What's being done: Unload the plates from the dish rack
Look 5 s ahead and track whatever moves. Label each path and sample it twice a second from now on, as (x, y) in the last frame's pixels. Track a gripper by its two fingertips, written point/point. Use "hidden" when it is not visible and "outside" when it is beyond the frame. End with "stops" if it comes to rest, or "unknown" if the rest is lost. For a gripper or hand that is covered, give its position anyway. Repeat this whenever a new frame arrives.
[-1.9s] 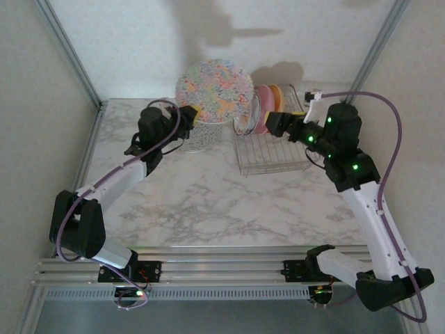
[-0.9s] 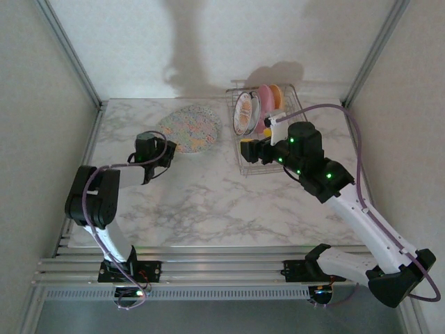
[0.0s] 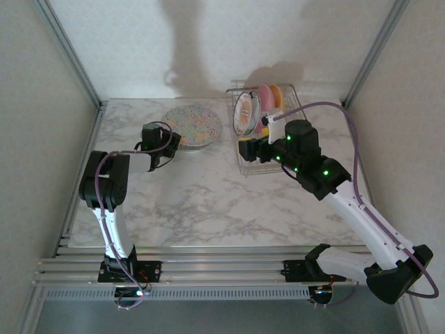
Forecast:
robot's left gripper: (180, 138)/(180, 138) (179, 140)/(182, 131) (177, 144)/(181, 133) (175, 144)/(180, 133) (172, 147)/(179, 135) (165, 136)/(172, 121) (182, 127)/(191, 114) (183, 134)/(192, 124) (179, 133)/(188, 122) stops
robot's right gripper: (241, 140)/(262, 132) (240, 140)/(261, 132) (240, 140)/(261, 132) (240, 140)/(261, 132) (243, 139)/(265, 131) (280, 110)/(304, 110) (283, 105)/(299, 107) (279, 103)/(291, 105) (279, 103)/(288, 104) (279, 104)/(286, 104) (280, 105)/(284, 105)

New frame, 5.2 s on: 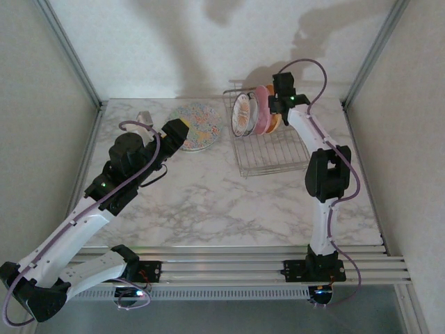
yellow-orange plate: (272, 109) (268, 104) (273, 90) (293, 67) (291, 67) (270, 83) (257, 97) (245, 109) (203, 145) (191, 180) (193, 188)
robot's left gripper: (177, 133)/(186, 122) (177, 133)/(186, 122) (177, 132)/(186, 122) (182, 131)/(191, 120) (210, 122)/(220, 112) (227, 112)/(239, 103) (233, 111)/(236, 109) (223, 117)/(224, 117) (180, 153)/(181, 153) (172, 198)/(172, 198) (175, 202)/(176, 201)
robot's right gripper: (279, 104)/(282, 104) (281, 95)/(284, 95) (291, 82)/(293, 82) (314, 60)/(316, 60) (338, 65)/(340, 65) (298, 88)/(299, 88) (286, 100)/(287, 100) (266, 104)/(283, 105) (246, 125)/(267, 118) (235, 149)/(253, 135) (237, 151)/(256, 138)

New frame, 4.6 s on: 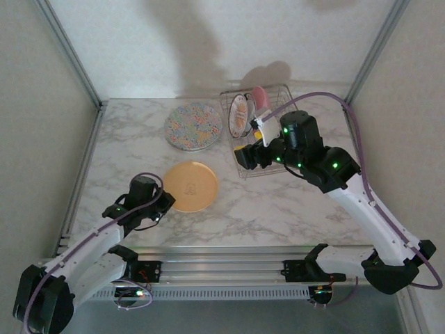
pink plate: (259, 111) (259, 111) (259, 111) (259, 111) (259, 111) (259, 111) (259, 111) (259, 111) (258, 110) (259, 103) (273, 86)
robot's left gripper: (172, 201)/(173, 200) (176, 203)/(177, 202) (180, 201)/(180, 200) (178, 201)/(183, 196) (172, 200)/(184, 188) (160, 170)/(172, 155) (152, 147)/(163, 131) (151, 144)/(162, 129) (151, 143)/(162, 128) (152, 143)/(163, 128) (163, 128)/(172, 113)
robot's right gripper: (236, 150)/(255, 136) (238, 151)/(256, 138) (241, 145)/(262, 133) (260, 112)/(283, 107) (261, 102)/(281, 98) (264, 105)/(278, 103) (264, 106)/(274, 104) (264, 105)/(271, 104) (269, 103)/(271, 103) (269, 98)/(271, 97) (290, 78)/(293, 77)

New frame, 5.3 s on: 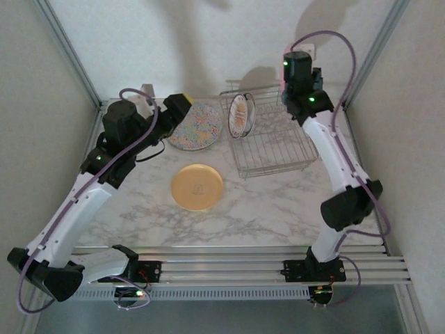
pink plate: (289, 75) (279, 95) (257, 106) (247, 111) (222, 139) (193, 189) (195, 187) stops
robot's left gripper: (182, 113)/(191, 100) (226, 115)/(240, 106) (231, 121)/(239, 117) (228, 117)/(229, 117) (188, 149)/(188, 148) (172, 200)/(173, 200) (173, 200)/(174, 200) (175, 195)/(176, 194) (176, 194)/(177, 194) (171, 194)/(182, 185) (163, 184)/(180, 170)
robot's right gripper: (310, 72)/(313, 72) (303, 95)/(306, 96) (280, 108)/(282, 108) (272, 108)/(281, 111) (259, 122)/(278, 120) (245, 151)/(262, 142) (245, 150)/(262, 142) (244, 151)/(262, 142) (243, 151)/(261, 142) (240, 151)/(259, 142) (248, 127)/(266, 124)

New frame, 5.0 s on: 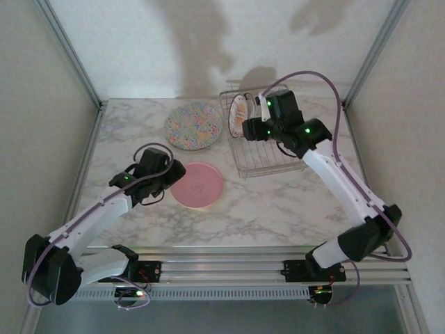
white plate with green rim: (246, 115) (246, 115) (246, 115) (246, 115) (247, 115) (250, 112) (265, 94) (276, 91) (256, 106) (244, 110) (244, 110)
robot's left gripper: (163, 183)/(180, 170) (159, 147)/(172, 133) (156, 137)/(164, 124) (155, 135)/(162, 122) (154, 134)/(160, 121) (153, 121)/(160, 108) (166, 117)/(174, 104) (199, 119)/(210, 108) (220, 127)/(231, 118) (221, 131)/(228, 125) (225, 125)/(225, 125)
robot's right gripper: (248, 127)/(266, 123) (252, 110)/(263, 110) (252, 110)/(260, 110) (251, 110)/(256, 110) (253, 111)/(255, 111) (256, 110)/(257, 110) (275, 91)/(277, 91) (292, 89)/(294, 89) (271, 110)/(272, 111) (262, 113)/(263, 113) (261, 117)/(262, 118)

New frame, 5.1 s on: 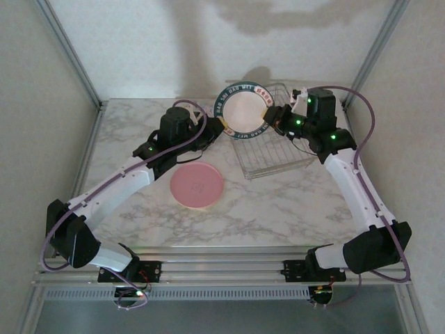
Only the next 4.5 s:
white plate with green rim: (244, 110) (223, 138) (203, 167) (191, 185) (192, 188) (196, 184) stops
robot's left gripper: (225, 125)/(225, 125) (213, 130)/(214, 130) (183, 170)/(183, 169) (174, 199)/(174, 199) (177, 198)/(177, 198) (181, 194)/(182, 192) (178, 195)/(184, 188) (174, 195)/(186, 184) (170, 167)/(183, 154) (161, 153)/(171, 139)
robot's right gripper: (262, 116)/(263, 118) (262, 118)/(274, 125) (256, 138)/(272, 134) (253, 149)/(269, 144) (250, 149)/(266, 144) (249, 148)/(265, 144) (246, 147)/(263, 143) (247, 134)/(267, 130) (247, 110)/(264, 110) (243, 112)/(252, 112)

